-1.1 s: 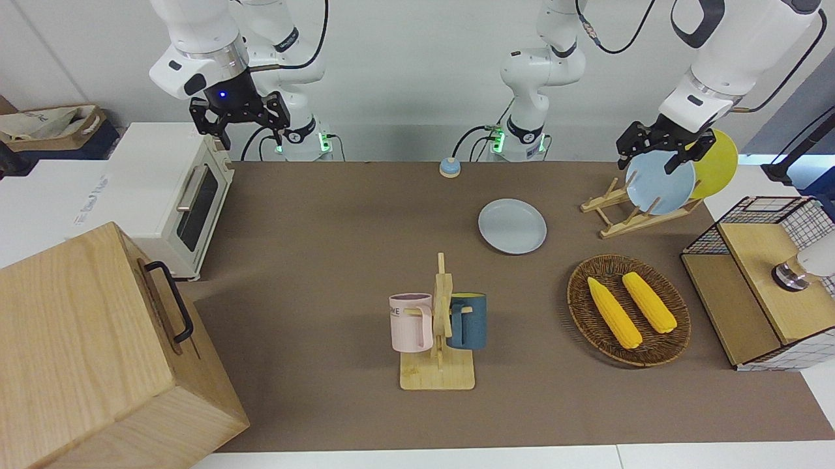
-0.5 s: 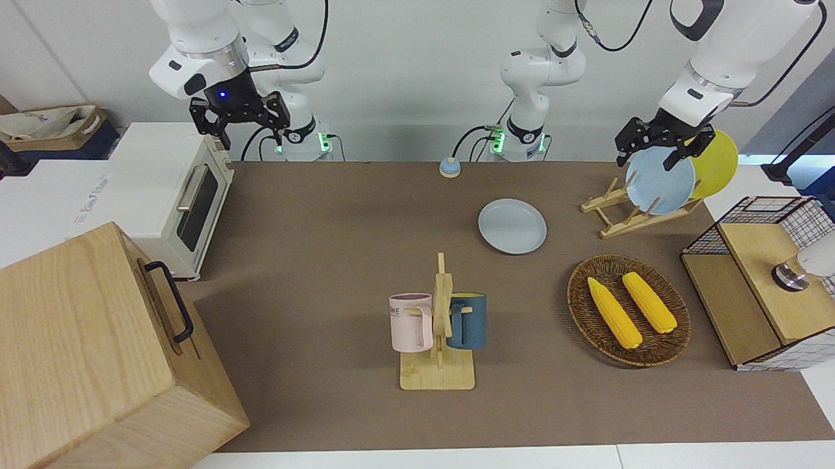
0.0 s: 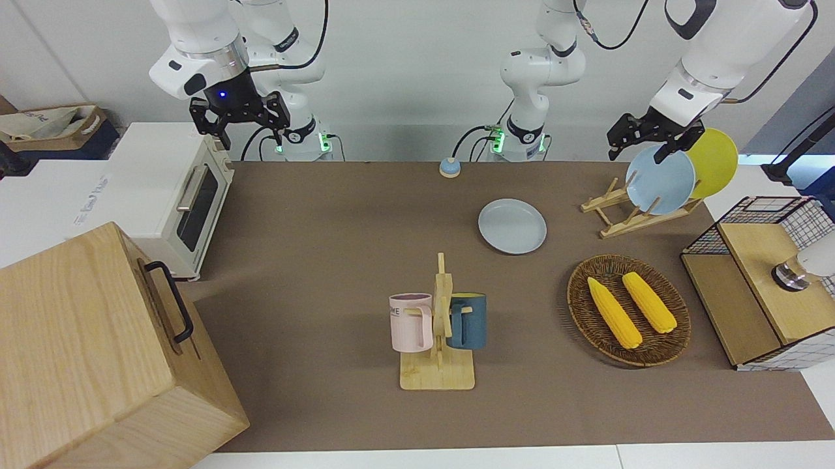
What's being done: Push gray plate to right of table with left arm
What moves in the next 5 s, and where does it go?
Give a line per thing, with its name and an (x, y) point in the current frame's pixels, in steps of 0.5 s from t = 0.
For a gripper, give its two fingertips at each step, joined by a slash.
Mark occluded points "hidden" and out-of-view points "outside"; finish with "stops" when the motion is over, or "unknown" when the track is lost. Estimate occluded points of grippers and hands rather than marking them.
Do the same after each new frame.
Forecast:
gray plate: (511, 225) (511, 225) (511, 225) (511, 225) (511, 225) (511, 225) (511, 225) (508, 226) (500, 228) (490, 230) (462, 231)
robot's left gripper: (613, 157)/(655, 159) (588, 171)/(627, 175) (560, 198)/(595, 202) (547, 213)/(580, 216) (537, 221)/(567, 221) (525, 225)/(554, 223) (526, 227)/(553, 224) (534, 228)/(541, 227) (537, 227)/(538, 227) (522, 227)/(524, 227) (491, 226)/(492, 226)

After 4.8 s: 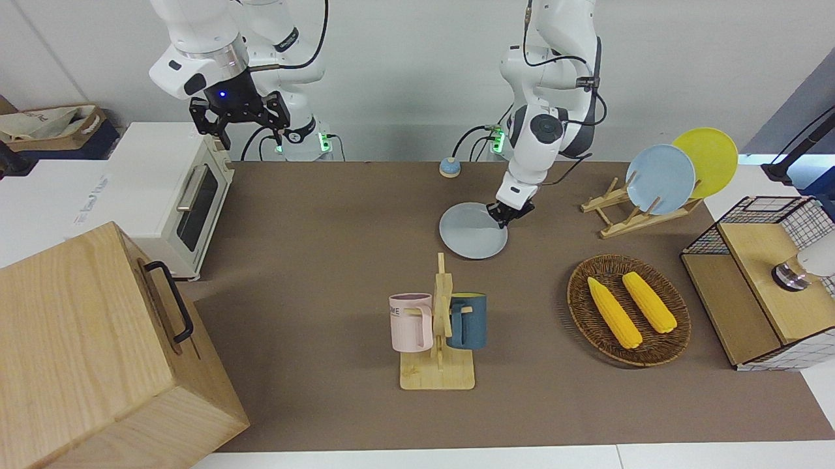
gray plate: (474, 231) (446, 232) (420, 236) (399, 240) (384, 237) (372, 231) stops
robot's left gripper: (502, 226)/(503, 226) (474, 227)/(475, 227) (449, 229)/(450, 229) (427, 232)/(428, 232) (412, 228)/(413, 228) (400, 221)/(401, 221) (397, 220)/(399, 220) (396, 219)/(405, 216) (392, 211)/(422, 203) (436, 190)/(469, 185) (507, 172)/(544, 170)

